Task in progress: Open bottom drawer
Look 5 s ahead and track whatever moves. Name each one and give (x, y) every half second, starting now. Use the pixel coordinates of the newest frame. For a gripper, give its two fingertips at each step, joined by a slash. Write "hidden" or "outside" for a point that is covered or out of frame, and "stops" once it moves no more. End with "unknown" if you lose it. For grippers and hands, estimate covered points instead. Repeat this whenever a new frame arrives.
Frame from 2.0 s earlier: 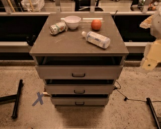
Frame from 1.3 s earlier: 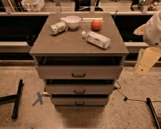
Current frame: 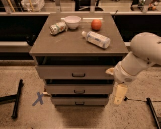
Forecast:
robot gripper with yellow fingers: (106, 72)/(116, 105) (102, 79)/(114, 111) (98, 86)/(112, 118) (97, 91)/(112, 121) (103, 94)/(118, 118) (102, 96)/(118, 120) (100, 98)/(115, 121) (100, 101)/(116, 123) (100, 102)/(116, 124) (99, 101)/(114, 123) (99, 100)/(112, 121)

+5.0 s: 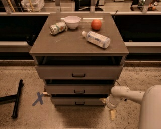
grey drawer with black handle: (80, 99) (80, 99) (80, 99) (80, 99) (80, 99) (80, 99) (80, 99) (80, 101) (80, 102) (80, 103) (80, 104)
robot gripper with yellow fingers: (99, 100)/(112, 121) (99, 99)/(110, 120) (98, 98)/(109, 118) (98, 97)/(107, 117) (97, 96)/(105, 116) (97, 95)/(103, 115) (97, 97)/(101, 114) (99, 100)/(101, 110) (99, 101)/(101, 109) (100, 102)/(101, 109) (100, 104)/(101, 110)

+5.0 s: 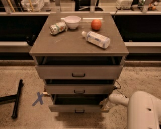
grey drawer with black handle: (80, 104) (80, 103) (80, 103) (80, 103) (80, 104) (79, 107) (79, 108) stops
robot gripper with yellow fingers: (100, 104)/(101, 110) (99, 101)/(103, 114) (98, 98)/(105, 119) (98, 100)/(104, 120) (98, 104)/(102, 118) (99, 109)/(101, 119) (101, 111)/(102, 119) (101, 112)/(102, 119) (101, 113)/(102, 121) (101, 113)/(104, 124) (101, 109)/(109, 128)

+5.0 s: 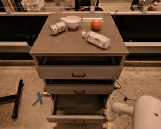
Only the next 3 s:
grey drawer with black handle: (79, 109) (79, 109) (79, 110) (79, 112) (79, 114) stops
robot gripper with yellow fingers: (101, 109)/(109, 128) (101, 110)/(108, 128) (100, 114)/(106, 128) (99, 120)/(103, 128) (99, 124)/(102, 128) (99, 124)/(103, 128) (103, 118)/(111, 128)

